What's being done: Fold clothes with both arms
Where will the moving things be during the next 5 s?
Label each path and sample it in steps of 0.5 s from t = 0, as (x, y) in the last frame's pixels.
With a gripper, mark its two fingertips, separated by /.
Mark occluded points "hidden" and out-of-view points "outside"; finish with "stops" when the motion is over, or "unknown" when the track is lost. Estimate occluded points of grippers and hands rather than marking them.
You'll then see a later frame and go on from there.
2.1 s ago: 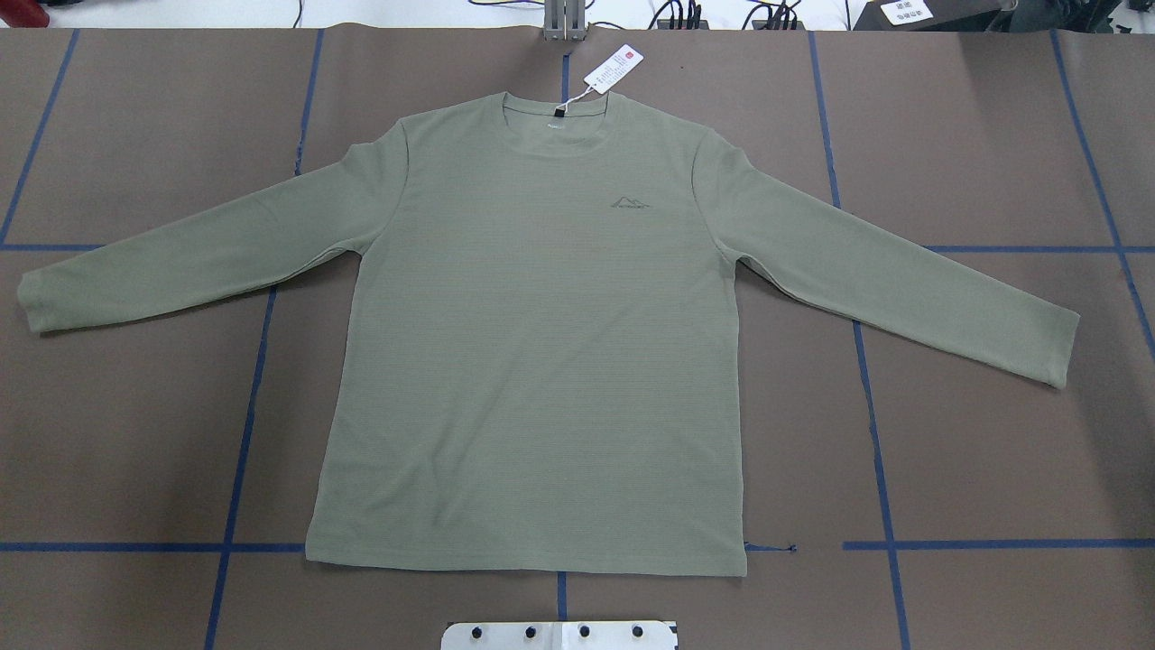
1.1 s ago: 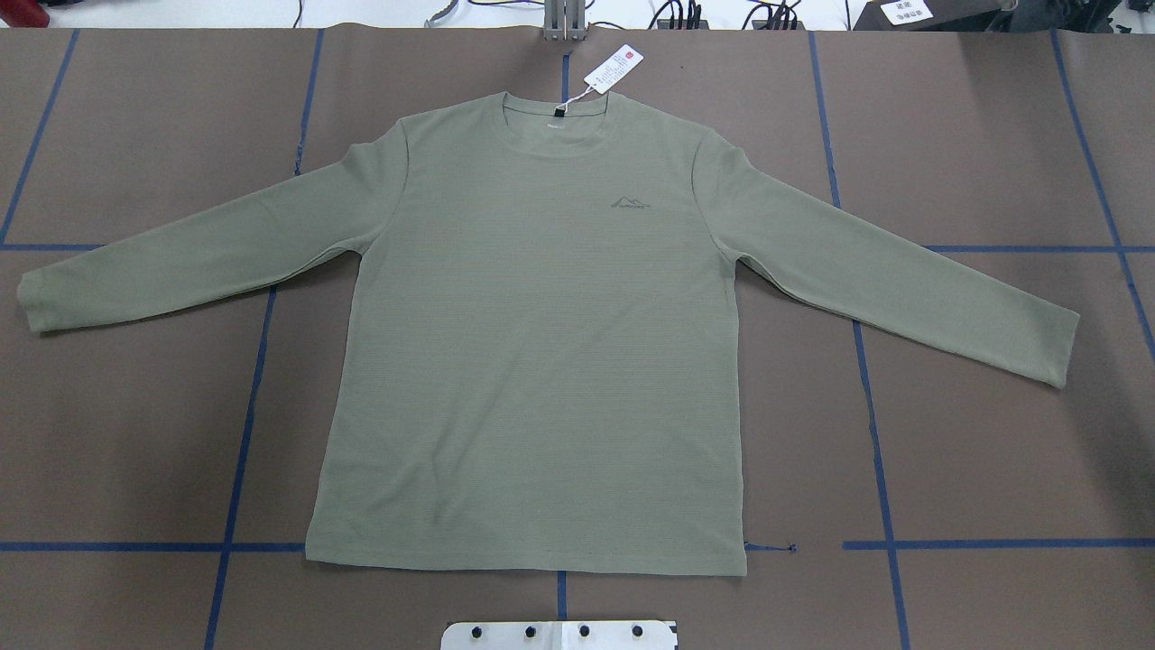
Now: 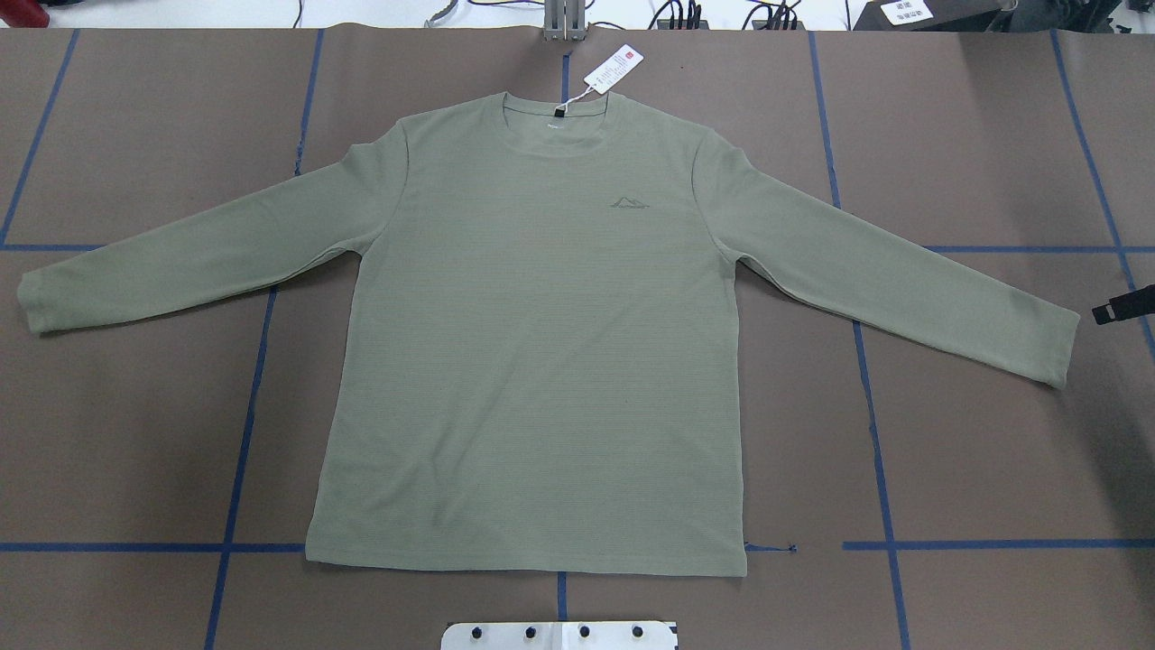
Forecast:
green long-sleeve shirt: (545, 325) (545, 325) (545, 325) (545, 325) (545, 325) (545, 325) (545, 325) (544, 325) (537, 325) (526, 325) (511, 325)
robot's right gripper: (1097, 316)/(1152, 303) (1044, 336)/(1098, 325) (1041, 345)/(1096, 334) (1038, 348)/(1093, 338) (1037, 351)/(1089, 342) (1044, 352)/(1076, 346) (1052, 346)/(1057, 345) (1044, 335)/(1046, 335) (960, 261)/(961, 260) (804, 179)/(806, 179) (639, 121)/(641, 121)

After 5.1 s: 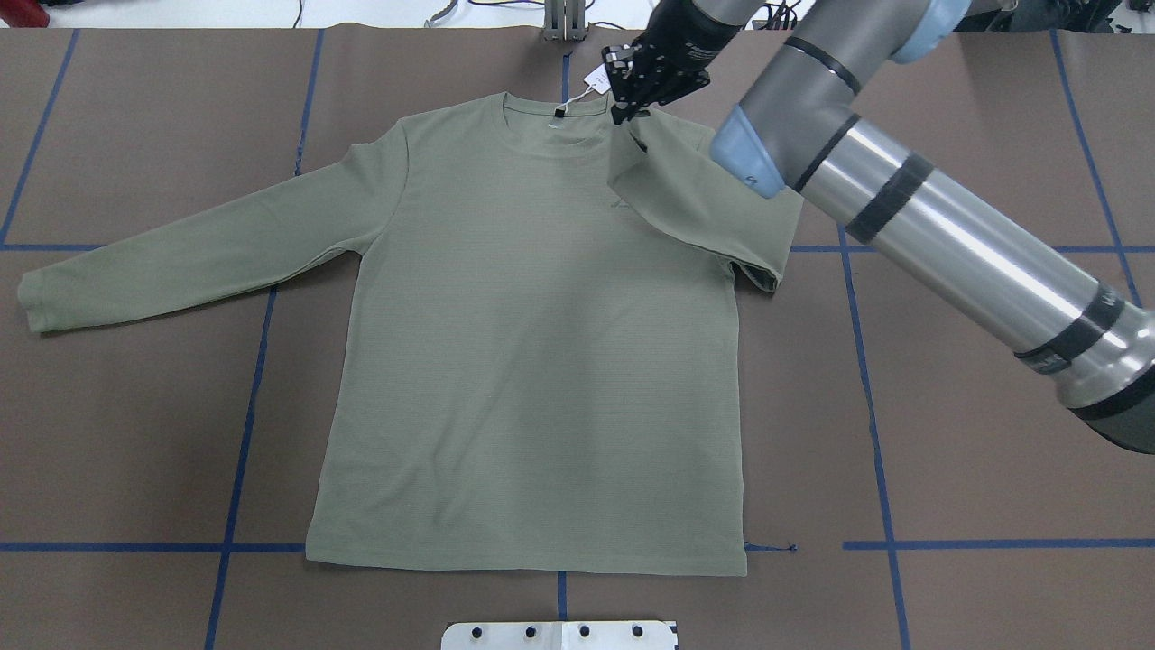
robot's left gripper: outside outside outside outside outside outside outside outside/(17, 270) outside/(49, 274) (0, 301)/(63, 284) (17, 299)/(66, 285)
robot's right gripper: (616, 120)/(618, 120) (463, 173)/(465, 172) (408, 225)/(410, 224) (360, 255)/(363, 255) (317, 288)/(368, 279) (373, 244)/(449, 241) (586, 228)/(659, 220) (775, 219)/(843, 204) (838, 222)/(904, 207) stops

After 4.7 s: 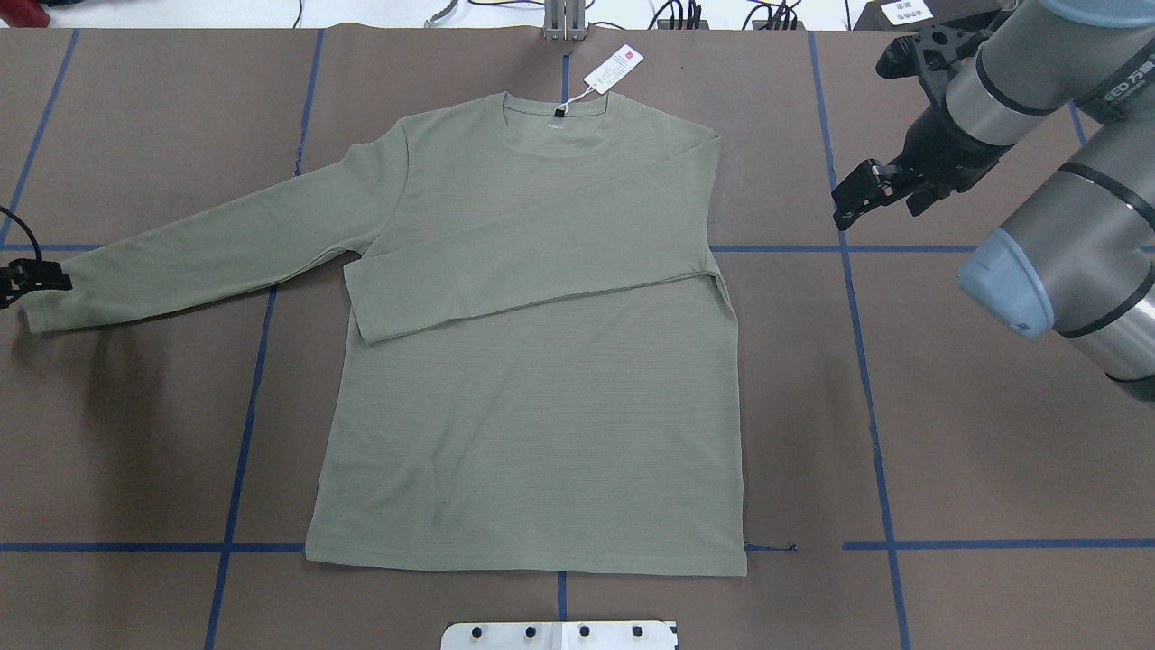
green long-sleeve shirt: (494, 332) (494, 332) (497, 332) (504, 333) (519, 336) (535, 339) stops
robot's left gripper: (4, 301)/(66, 285) (25, 297)/(63, 286) (56, 283)/(57, 282) (127, 224)/(129, 223) (313, 181)/(315, 180) (555, 172)/(557, 171) (652, 212)/(654, 211) (692, 278)/(708, 264) (669, 295)/(722, 257) (595, 290)/(656, 259) (464, 298)/(533, 282)
robot's right gripper: (839, 224)/(906, 210) (839, 224)/(906, 210) (848, 227)/(915, 213) (906, 260)/(975, 248) (970, 295)/(1043, 285) (1012, 323)/(1083, 313) (1015, 324)/(1085, 315) (1011, 322)/(1081, 313) (1004, 319)/(1074, 310) (950, 313)/(1020, 313) (853, 366)/(923, 370)

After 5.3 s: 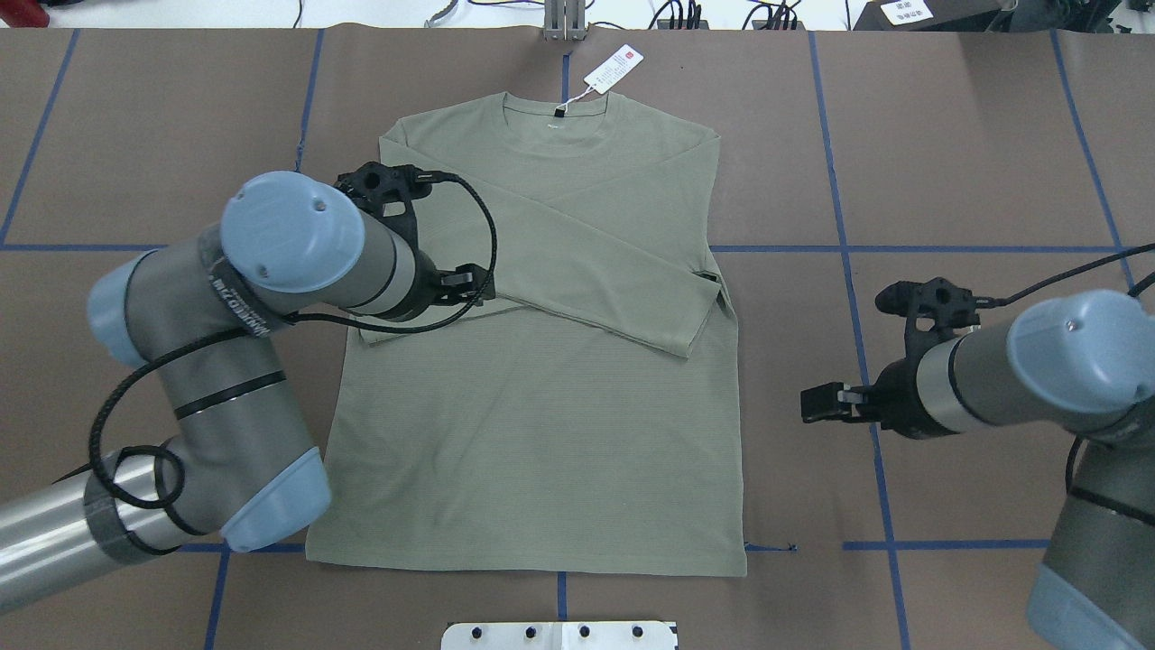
robot's left gripper: (385, 311)/(458, 304) (335, 324)/(410, 321) (335, 323)/(410, 321) (336, 324)/(411, 321) (336, 324)/(411, 321) (336, 323)/(411, 321) (337, 323)/(412, 320) (338, 323)/(413, 320) (339, 323)/(414, 319) (339, 323)/(414, 320) (322, 340)/(397, 332)
robot's right gripper: (792, 434)/(864, 440) (744, 536)/(816, 541) (705, 563)/(778, 567) (703, 563)/(775, 566) (707, 548)/(773, 551) (710, 546)/(762, 549) (701, 550)/(743, 552) (706, 543)/(748, 546) (709, 546)/(747, 549) (726, 548)/(728, 548) (715, 544)/(717, 544)

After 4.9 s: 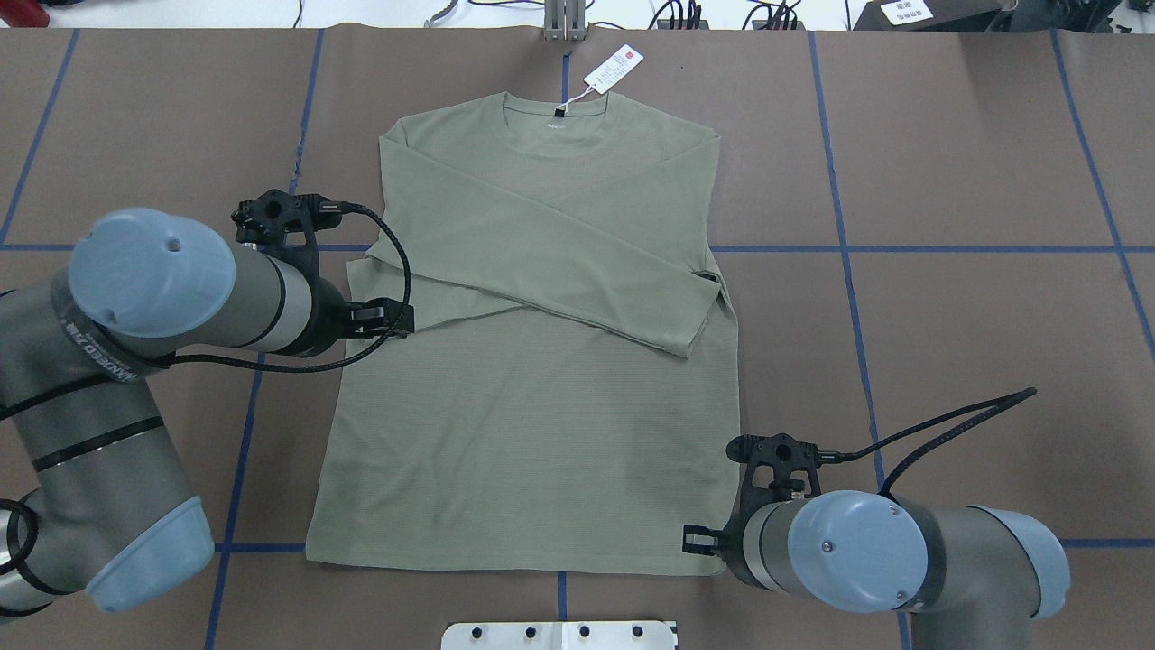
green long-sleeve shirt: (540, 343) (540, 343) (540, 343) (540, 343) (540, 343) (540, 343) (540, 343) (540, 343) (540, 343) (541, 343) (549, 370)
robot's left gripper: (328, 334)/(403, 328) (292, 409)/(364, 396) (303, 495)/(374, 480) (301, 530)/(372, 514) (298, 536)/(366, 521) (297, 541)/(362, 527) (303, 550)/(360, 538) (318, 549)/(352, 542) (334, 547)/(343, 545) (333, 552)/(337, 551) (345, 581)/(348, 581)
robot's right gripper: (717, 544)/(719, 544) (710, 537)/(712, 538) (711, 532)/(713, 532) (711, 529)/(713, 529) (713, 525)/(715, 525) (714, 520)/(716, 521) (715, 519)/(717, 519) (717, 515)/(719, 516) (719, 514)/(721, 514) (735, 510)/(737, 511) (778, 550)/(780, 551)

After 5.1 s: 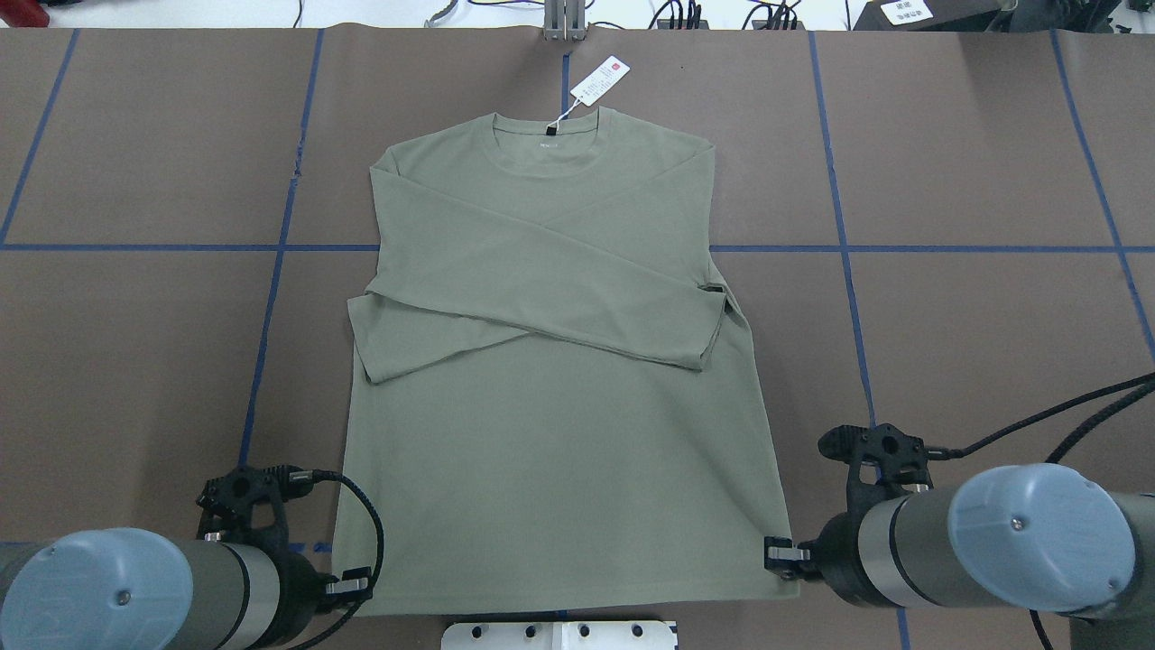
green long-sleeve shirt: (550, 374) (569, 422) (572, 426) (572, 380) (572, 348) (568, 332) (566, 313) (566, 305) (567, 299) stops
robot's left gripper: (346, 592)/(350, 591) outside outside (348, 545)/(352, 544) (360, 424)/(364, 424) (347, 330)/(351, 330) (363, 274)/(367, 274) (359, 233)/(363, 233) (380, 216)/(383, 215) (381, 206)/(384, 205) (387, 196)/(390, 195)
robot's right gripper: (783, 566)/(785, 566) outside outside (785, 504)/(787, 505) (766, 358)/(769, 359) (753, 257)/(755, 258) (747, 213)/(749, 215) (756, 195)/(757, 196) (753, 181)/(755, 182) stops

